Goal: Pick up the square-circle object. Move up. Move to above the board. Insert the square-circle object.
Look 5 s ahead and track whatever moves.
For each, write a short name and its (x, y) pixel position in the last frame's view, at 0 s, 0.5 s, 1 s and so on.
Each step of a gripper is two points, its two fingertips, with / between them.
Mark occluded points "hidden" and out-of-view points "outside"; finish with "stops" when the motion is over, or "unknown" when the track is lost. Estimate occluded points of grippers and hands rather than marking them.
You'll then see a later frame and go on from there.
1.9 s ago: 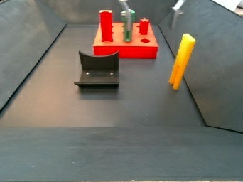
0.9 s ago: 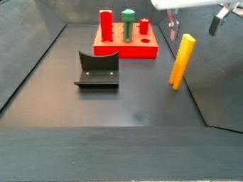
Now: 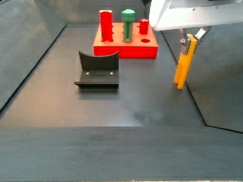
yellow two-pronged square-circle peg: (186, 62) (186, 62) (187, 62) (193, 50) (203, 38) (219, 19) (227, 3) (211, 5) hidden hidden hidden
gripper: (178, 53)/(197, 51) (182, 54)/(196, 52) (183, 54)/(197, 52) (187, 39)/(202, 38) (197, 27)/(214, 26) outside outside outside outside outside outside

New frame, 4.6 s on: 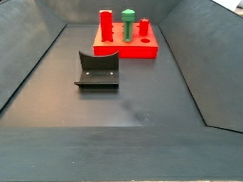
yellow two-pronged square-circle peg: hidden hidden hidden (135, 0) (135, 2) (138, 3) (143, 5) (142, 7) stops

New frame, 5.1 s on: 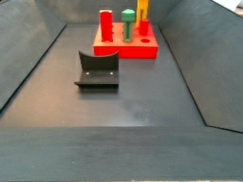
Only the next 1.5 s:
yellow two-pronged square-circle peg: (142, 9) (143, 9) (146, 13) (144, 17)
gripper: outside outside (146, 0)/(146, 3) (143, 7)/(143, 10)

